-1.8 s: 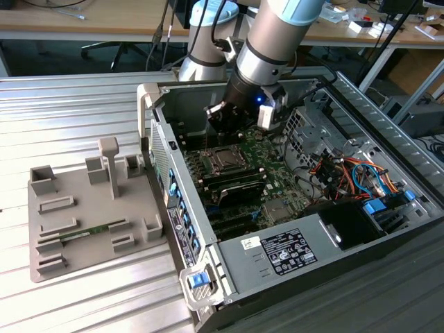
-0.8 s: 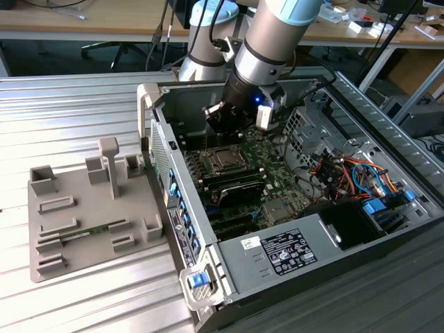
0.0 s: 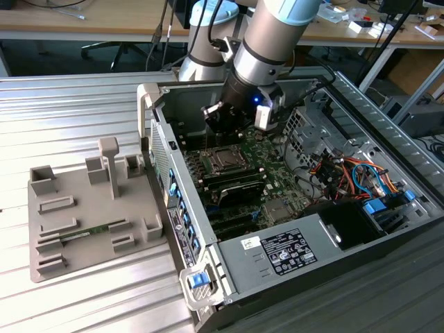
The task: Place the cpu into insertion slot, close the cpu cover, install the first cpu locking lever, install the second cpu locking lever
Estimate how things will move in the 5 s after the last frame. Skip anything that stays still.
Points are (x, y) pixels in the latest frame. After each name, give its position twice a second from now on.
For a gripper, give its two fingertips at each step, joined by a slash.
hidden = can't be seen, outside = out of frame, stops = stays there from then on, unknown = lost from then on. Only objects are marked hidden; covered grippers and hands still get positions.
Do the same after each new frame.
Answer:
gripper: (220, 141)/(220, 141) (220, 141)/(219, 141) (219, 141)/(219, 141) (219, 141)/(219, 141) (219, 139)/(219, 139) (219, 138)/(218, 138) (217, 138)/(217, 138) (215, 138)/(215, 138) (214, 138)/(213, 138) stops

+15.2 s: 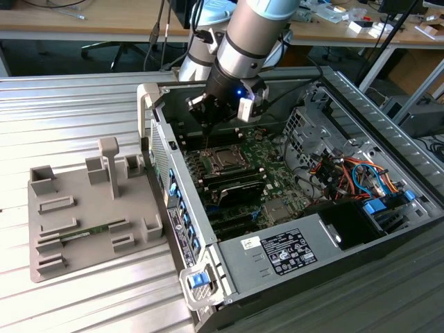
metal cpu locking lever: (208, 137) (211, 139) (215, 140) (218, 141) stops

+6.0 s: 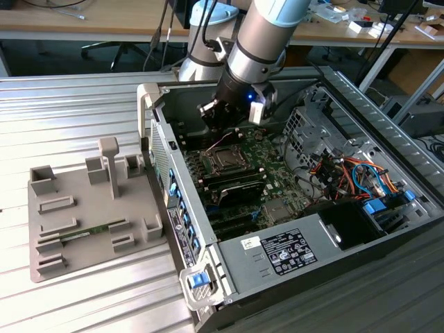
gripper: (215, 137)/(215, 137) (214, 138)/(214, 138) (213, 139)/(213, 139) (213, 140)/(213, 140) (214, 140)/(213, 140) (215, 140)/(215, 141) (217, 141)/(217, 141) (219, 141)/(219, 141) (223, 141)/(223, 141) (227, 141)/(227, 141) (228, 142)/(228, 142)

